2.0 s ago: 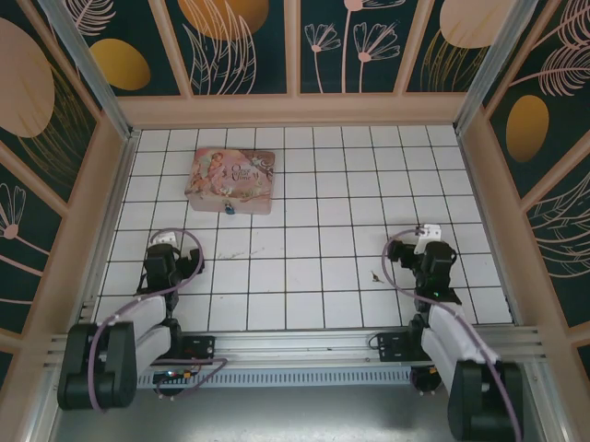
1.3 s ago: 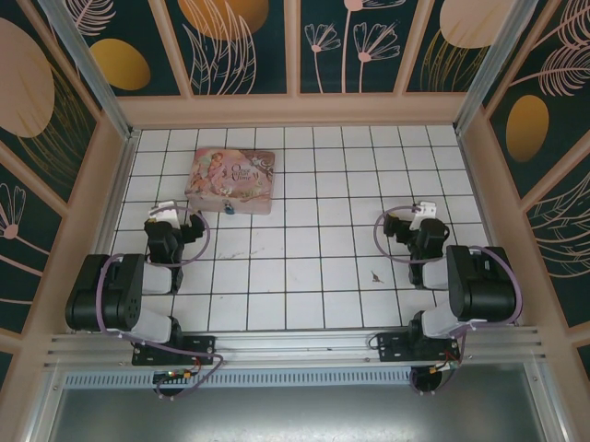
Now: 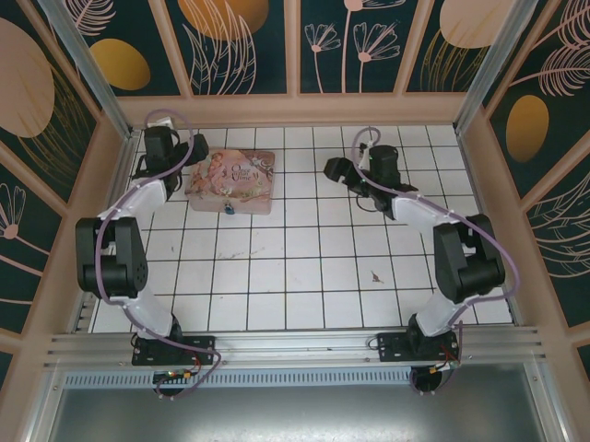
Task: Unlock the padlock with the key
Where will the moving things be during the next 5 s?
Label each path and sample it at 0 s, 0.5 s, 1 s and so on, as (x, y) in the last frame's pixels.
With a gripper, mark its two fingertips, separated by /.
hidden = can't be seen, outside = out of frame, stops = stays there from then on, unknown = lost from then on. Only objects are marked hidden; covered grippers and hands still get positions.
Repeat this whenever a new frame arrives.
pink illustrated box: (230, 180) (230, 180) (235, 181) (258, 187) (286, 198) stops
small blue padlock: (229, 209) (229, 209) (233, 210) (255, 216) (287, 228) stops
robot's left gripper: (168, 151)/(197, 141) (179, 157)/(206, 148) (194, 168)/(217, 159) (223, 177)/(245, 169) (245, 194)/(267, 187) (231, 189)/(256, 180) (230, 189)/(255, 179) (239, 195)/(260, 184) stops
robot's right gripper: (327, 167)/(345, 176) (312, 162)/(329, 172) (304, 169)/(321, 180) (302, 169)/(317, 178) (313, 188)/(328, 197) (333, 187)/(354, 199) (360, 240)/(380, 249) (361, 265)/(377, 272) (353, 268)/(373, 275) (357, 273)/(379, 280) (363, 278)/(375, 280)

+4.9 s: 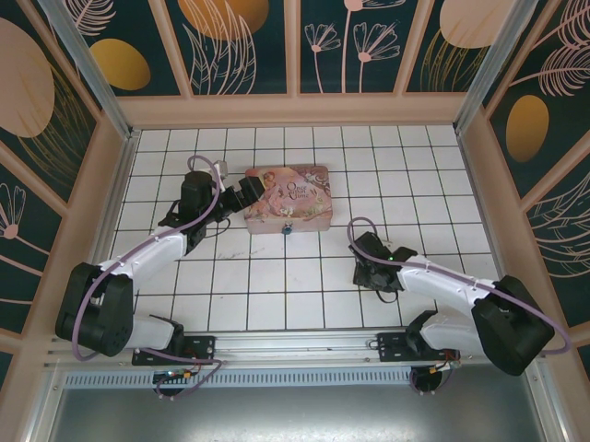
robot's right gripper: (361, 277)/(377, 280) (362, 278)/(364, 278) (350, 273)/(351, 273) (336, 266)/(351, 270) (342, 274)/(360, 276) (346, 278)/(359, 278) (346, 280)/(351, 280) (340, 278)/(341, 278) (334, 267)/(337, 267) (329, 270)/(347, 273) (326, 283)/(343, 286)

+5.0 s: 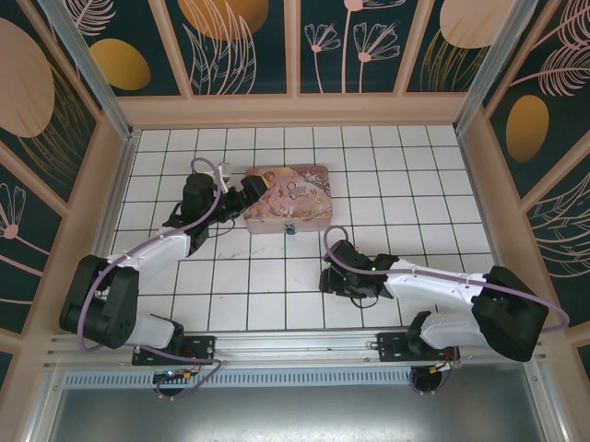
robot's left gripper: (252, 198)/(267, 184) (252, 200)/(268, 186) (252, 199)/(268, 185) (252, 198)/(268, 184) (253, 197)/(268, 183) (253, 198)/(268, 184) (252, 201)/(267, 188) (271, 194)/(284, 182) (291, 189)/(298, 183) (306, 199)/(310, 195) (309, 199)/(313, 197)
robot's right gripper: (326, 284)/(343, 287) (326, 278)/(344, 282) (335, 268)/(351, 272) (332, 261)/(348, 268) (338, 267)/(352, 273) (344, 269)/(344, 269) (339, 259)/(339, 259) (327, 222)/(327, 222) (316, 215)/(316, 215) (312, 210)/(312, 210) (309, 211)/(309, 211)

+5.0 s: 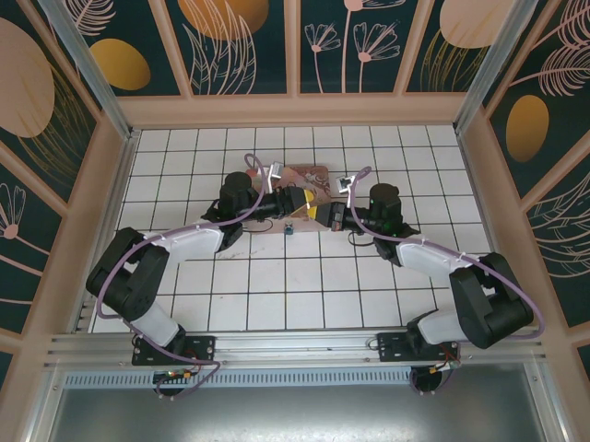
small metal key: (308, 206) (308, 205) (309, 204) (313, 197) (313, 191) (312, 190) (312, 189) (311, 180) (305, 196) (302, 198) (299, 200)
robot's left gripper: (309, 199)/(313, 197) (312, 199)/(313, 198) (314, 199)/(314, 199) (315, 188)/(316, 188) (316, 182)/(316, 182) (316, 182)/(316, 182) (314, 181)/(315, 181) (300, 177)/(311, 171) (297, 193)/(306, 183) (296, 199)/(304, 188) (299, 196)/(304, 188)
robot's right gripper: (309, 211)/(309, 211) (308, 210)/(309, 210) (309, 209)/(313, 209) (327, 202)/(331, 204) (322, 199)/(326, 200) (314, 194)/(316, 195) (312, 195)/(312, 195) (307, 204)/(307, 204) (309, 205)/(309, 205) (308, 201)/(308, 201) (304, 203)/(304, 203)

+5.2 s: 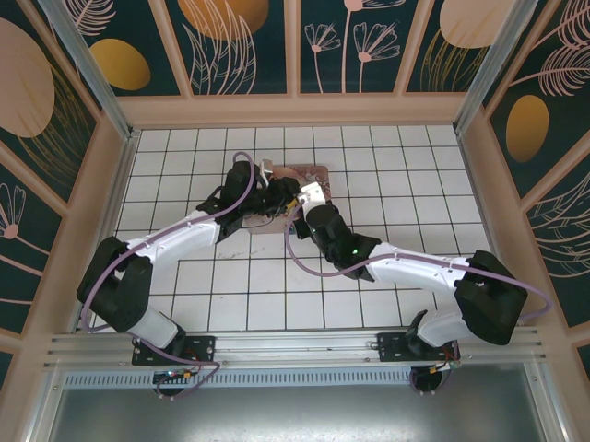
small metal key: (298, 201) (299, 197) (301, 192) (299, 187) (296, 182) stops
robot's left gripper: (300, 195)/(304, 189) (302, 193)/(303, 193) (302, 186)/(302, 186) (300, 177)/(300, 177) (296, 171)/(297, 171) (298, 172)/(298, 172) (298, 172)/(298, 172) (296, 170)/(297, 170) stops
robot's right gripper: (302, 202)/(302, 202) (299, 204)/(307, 201) (334, 186)/(347, 187) (320, 181)/(324, 184) (313, 182)/(314, 184) (305, 181)/(306, 183) (300, 183)/(300, 184) (296, 179)/(296, 180) stops

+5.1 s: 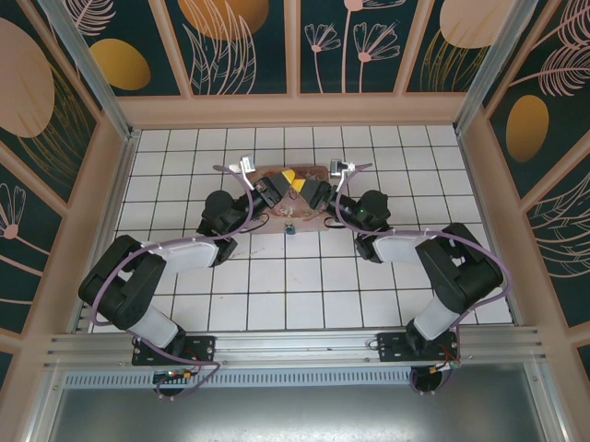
small metal key: (292, 182) (294, 181) (289, 192) (286, 220) (287, 236) (289, 236) hidden hidden hidden hidden hidden
robot's left gripper: (293, 173)/(293, 173) (281, 170)/(290, 167) (276, 178)/(288, 176) (270, 222)/(287, 222) (275, 239)/(291, 241) (276, 235)/(292, 238) (279, 234)/(295, 238) (285, 228)/(300, 232) (289, 226)/(304, 230) (291, 224)/(305, 227) (284, 221)/(301, 224)
robot's right gripper: (294, 181)/(294, 181) (300, 184)/(300, 184) (301, 188)/(301, 188) (312, 173)/(312, 173) (309, 178)/(309, 178) (305, 184)/(305, 184) (305, 189)/(305, 189) (305, 193)/(305, 194) stops

